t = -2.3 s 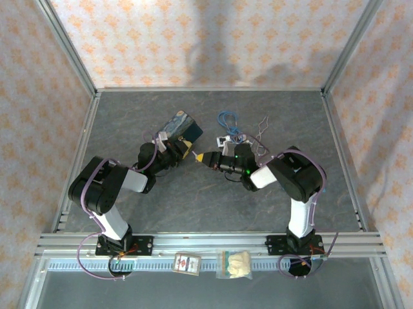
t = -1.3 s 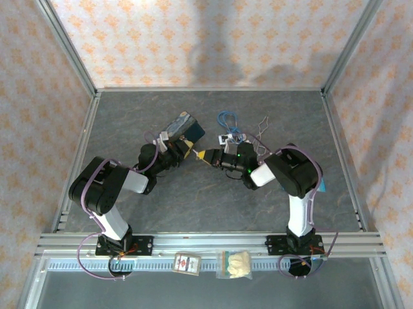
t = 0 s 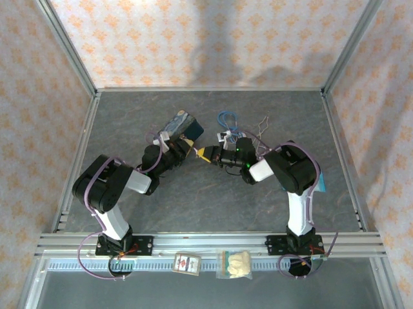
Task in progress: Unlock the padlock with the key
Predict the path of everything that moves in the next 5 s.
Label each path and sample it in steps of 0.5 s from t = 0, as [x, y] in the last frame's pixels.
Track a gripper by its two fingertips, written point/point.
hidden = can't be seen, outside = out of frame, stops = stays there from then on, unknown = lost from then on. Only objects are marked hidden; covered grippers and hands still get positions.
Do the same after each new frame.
blue Starry Night tin box: [179, 132] [183, 133] [186, 132] [184, 130] [180, 129] [187, 134] stops
robot's right gripper: [199, 152]/[199, 152] [199, 151]/[199, 151] [200, 147]/[200, 147] [199, 145]/[199, 145] [196, 143]/[196, 143] [202, 138]/[200, 142] [208, 139]/[210, 145] [205, 152]/[207, 155] [203, 153]/[204, 154] stops

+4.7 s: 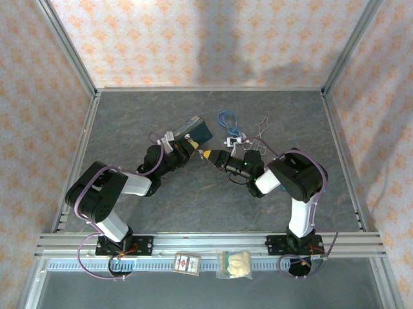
blue Starry Night tin box: [189, 135] [189, 135] [189, 135] [189, 136] [188, 133] [185, 130] [181, 129] [181, 134] [179, 138] [182, 140] [186, 140]
small black padlock: [193, 144] [193, 144] [193, 144] [193, 145] [191, 144] [189, 141] [187, 141] [188, 146] [189, 151] [193, 153] [196, 154]
silver keys on a ring: [201, 153] [201, 153] [200, 152] [200, 153] [199, 151] [197, 146] [196, 144] [197, 151] [196, 158] [199, 160] [202, 162]
robot's left gripper: [197, 146]/[197, 145] [197, 146]/[197, 145] [197, 146]/[197, 146] [197, 146]/[197, 146] [195, 147]/[195, 147] [193, 142]/[193, 142] [191, 140]/[191, 139] [192, 149]/[192, 148] [190, 150]/[190, 150] [193, 158]/[194, 157] [199, 155]/[200, 155]
robot's right gripper: [204, 154]/[206, 155] [203, 152]/[204, 153] [203, 151]/[204, 152] [201, 153]/[201, 153] [200, 153]/[200, 153] [200, 144]/[200, 144] [199, 139]/[199, 139] [204, 144]/[201, 151] [213, 147]/[210, 157] [209, 150]/[217, 154] [207, 166]/[214, 162]

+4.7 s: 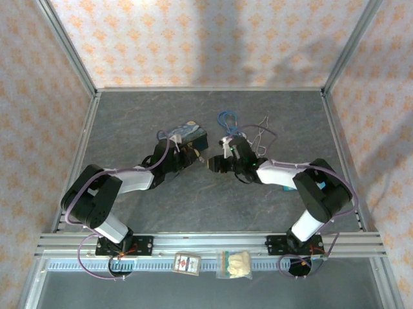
blue Starry Night tin box: [184, 139] [187, 141] [186, 143] [185, 143] [185, 142] [185, 141] [185, 141] [188, 141] [192, 142] stops
small black padlock: [195, 152] [197, 156] [196, 159] [193, 159] [191, 160] [190, 159] [190, 159] [193, 158] stops
silver keys on a ring: [201, 160] [202, 164] [201, 168] [198, 168] [196, 168] [196, 166] [198, 163] [201, 164] stops
robot's left gripper: [196, 154]/[197, 154] [199, 158]/[199, 157] [194, 164]/[199, 162] [184, 156]/[195, 150] [175, 163]/[185, 157] [184, 165]/[191, 159] [190, 161]/[193, 158] [195, 160]/[196, 160] [199, 161]/[199, 161] stops
robot's right gripper: [209, 163]/[217, 161] [210, 162]/[217, 157] [214, 159]/[222, 154] [213, 159]/[222, 154] [211, 160]/[219, 155] [210, 161]/[218, 156] [210, 160]/[218, 156] [206, 166]/[213, 161] [204, 167]/[210, 162] [205, 170]/[211, 165] [205, 167]/[207, 164]

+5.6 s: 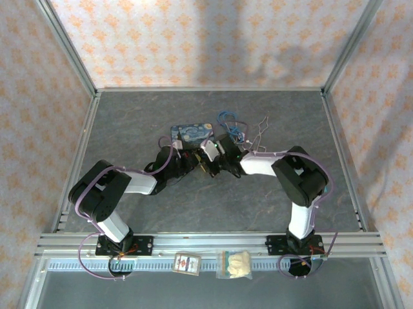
blue Starry Night tin box: [192, 141] [192, 141] [193, 141] [195, 139] [197, 137] [199, 135] [202, 134] stops
small black padlock: [195, 157] [194, 158] [194, 158] [195, 156] [197, 155] [199, 154] [202, 153] stops
robot's left gripper: [199, 159]/[199, 159] [198, 162]/[198, 162] [198, 164]/[198, 164] [198, 164]/[201, 162] [198, 161]/[201, 159] [200, 158]/[202, 156] [196, 161]/[200, 156] [176, 155]/[183, 148] [171, 155]/[179, 148] stops
robot's right gripper: [204, 165]/[204, 165] [202, 170]/[202, 170] [202, 171]/[202, 171] [201, 168]/[201, 168] [201, 166]/[201, 166] [202, 164]/[202, 164] [203, 165]/[203, 165] [205, 164]/[208, 163] [209, 154]/[215, 151] [201, 155]/[209, 153] [203, 157]/[209, 156]

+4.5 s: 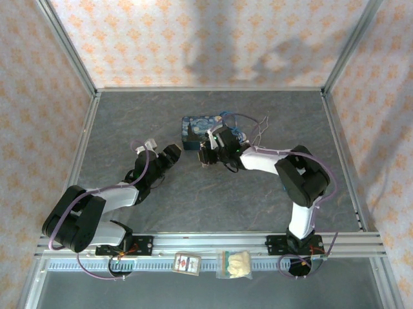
blue Starry Night tin box: [203, 133] [203, 133] [203, 132] [202, 130] [200, 129] [196, 128] [190, 128] [187, 128] [187, 128] [185, 129] [183, 130]
small black padlock: [203, 153] [204, 153] [204, 152] [203, 150] [201, 148] [197, 147] [190, 145] [186, 144] stops
silver keys on a ring: [205, 164] [205, 163] [206, 162] [206, 159] [206, 157] [203, 154] [197, 152] [193, 150] [193, 150] [193, 151] [193, 154]
robot's left gripper: [170, 155]/[178, 147] [170, 155]/[178, 147] [170, 155]/[178, 147] [169, 154]/[177, 147] [169, 154]/[176, 146] [172, 153]/[178, 147] [174, 152]/[179, 147] [178, 149]/[182, 145] [181, 145]/[184, 142] [184, 143]/[185, 140] [185, 144]/[185, 144]
robot's right gripper: [201, 155]/[208, 153] [203, 157]/[209, 156] [204, 157]/[207, 156] [206, 159]/[207, 159] [206, 155]/[207, 155] [203, 150]/[203, 149] [195, 149]/[195, 149] [193, 151]/[193, 151] [193, 151]/[193, 151] [192, 151]/[192, 151] [193, 159]/[197, 153]

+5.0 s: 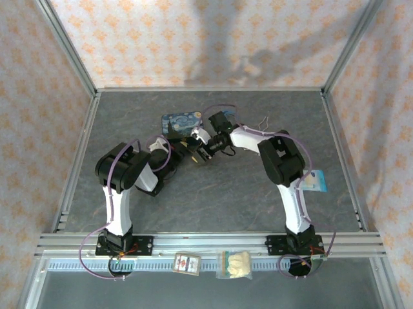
blue Starry Night tin box: [183, 130] [182, 131] [179, 133] [177, 136] [174, 138] stops
small black padlock: [184, 147] [183, 149] [180, 150] [174, 154] [165, 156] [163, 158] [176, 163] [195, 173] [214, 183] [222, 187] [222, 187]
silver keys on a ring: [193, 154] [195, 156] [192, 156] [187, 159] [177, 160] [173, 162] [184, 169] [201, 180] [219, 191] [226, 196] [226, 196]
robot's left gripper: [185, 144]/[185, 144] [183, 146]/[183, 146] [180, 148]/[180, 148] [171, 152]/[171, 152] [164, 154]/[164, 154] [159, 154]/[159, 154] [177, 156]/[177, 156] [218, 180]/[218, 180] [217, 180]/[227, 179] [159, 137]/[181, 132] [113, 149]/[135, 139]
robot's right gripper: [193, 158]/[197, 153] [198, 126]/[208, 125] [193, 122]/[203, 124] [197, 125]/[206, 128] [201, 125]/[210, 128] [202, 125]/[213, 127] [215, 123]/[236, 124] [241, 131]/[264, 133] [251, 136]/[274, 139] [274, 140]/[297, 145] [284, 143]/[305, 149]

